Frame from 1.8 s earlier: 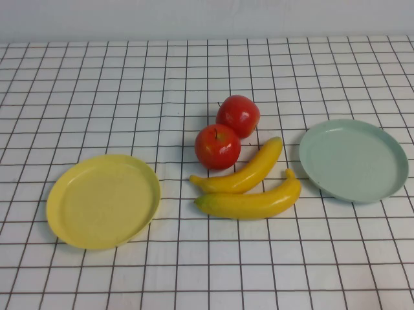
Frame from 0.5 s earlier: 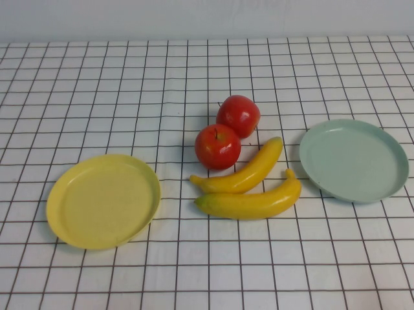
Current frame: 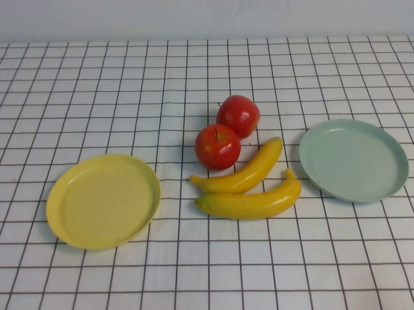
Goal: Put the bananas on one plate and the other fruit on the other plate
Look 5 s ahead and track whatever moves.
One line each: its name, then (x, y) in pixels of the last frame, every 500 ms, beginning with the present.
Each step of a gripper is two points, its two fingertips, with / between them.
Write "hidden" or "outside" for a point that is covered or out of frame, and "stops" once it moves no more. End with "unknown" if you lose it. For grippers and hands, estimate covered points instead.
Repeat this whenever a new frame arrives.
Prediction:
red apple: (217, 147) (217, 147) (217, 147) (217, 147) (217, 147) (217, 147) (220, 146) (180, 155) (128, 167) (88, 181) (94, 190)
robot's left gripper: outside outside (23, 248)/(23, 248) (35, 230)/(38, 231) (110, 182)/(151, 199) (193, 122)/(227, 142) (209, 129)/(237, 150) (202, 111)/(228, 131) (93, 146)/(126, 162) (70, 165)/(106, 174) (66, 167)/(107, 179)

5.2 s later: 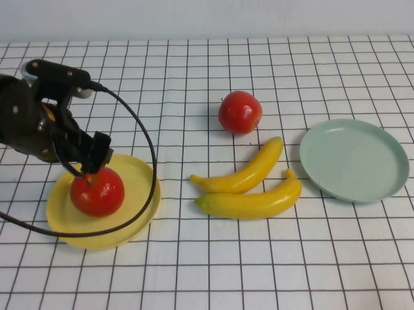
red apple: (97, 191) (95, 194) (101, 191) (99, 192) (99, 192) (98, 192) (95, 202) (91, 217) (85, 219) (80, 218) (86, 219)
red apple: (240, 112) (240, 112) (240, 112) (239, 112) (217, 101) (155, 128) (126, 157) (130, 168) stops
robot's left gripper: (60, 147)/(102, 160) (142, 79)/(181, 96) (227, 90)/(257, 107) (229, 102)/(257, 119) (225, 101)/(250, 116) (142, 87)/(173, 107) (103, 158)/(136, 174) (107, 146)/(145, 162) (71, 88)/(110, 102) (2, 199)/(2, 199) outside

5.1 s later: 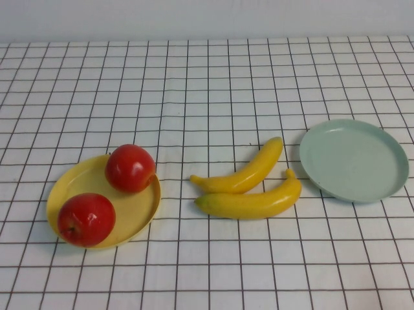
yellow banana: (252, 201) (252, 201) (252, 201) (252, 201) (252, 201) (252, 201) (252, 202) (252, 203) (257, 190) (291, 155) (382, 131)
robot's right gripper: outside outside outside outside outside outside (346, 197)/(355, 179) (261, 223)/(258, 191) (257, 229)/(255, 201) (278, 160)/(289, 143) (361, 137)/(379, 131)

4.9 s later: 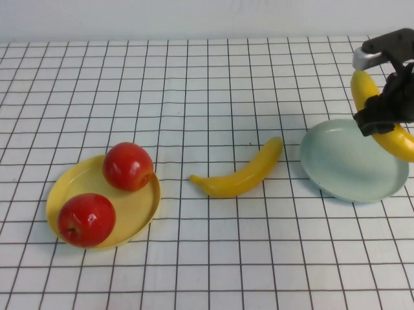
yellow banana: (386, 125) (367, 154) stops
yellow banana: (244, 174) (244, 174) (244, 174) (233, 163) (224, 143) (224, 143) (228, 143) (267, 147) (330, 155) (351, 159) (346, 159)
robot's right gripper: (365, 131)/(383, 124) (342, 150)/(365, 143) (246, 177)/(252, 151) (233, 195)/(232, 169) (223, 183)/(222, 157) (209, 157)/(210, 131) (213, 159)/(214, 139) (210, 116)/(221, 99) (319, 157)/(337, 147) (318, 159)/(337, 152) (321, 120)/(342, 114)

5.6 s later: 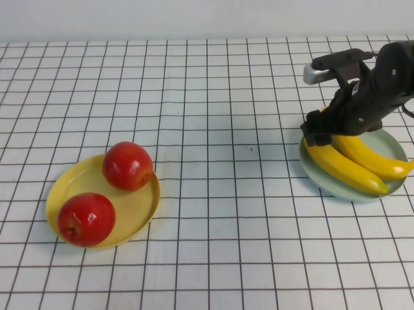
robot's right gripper: (310, 140)/(340, 132) (405, 55)/(406, 55) outside outside outside outside outside stops

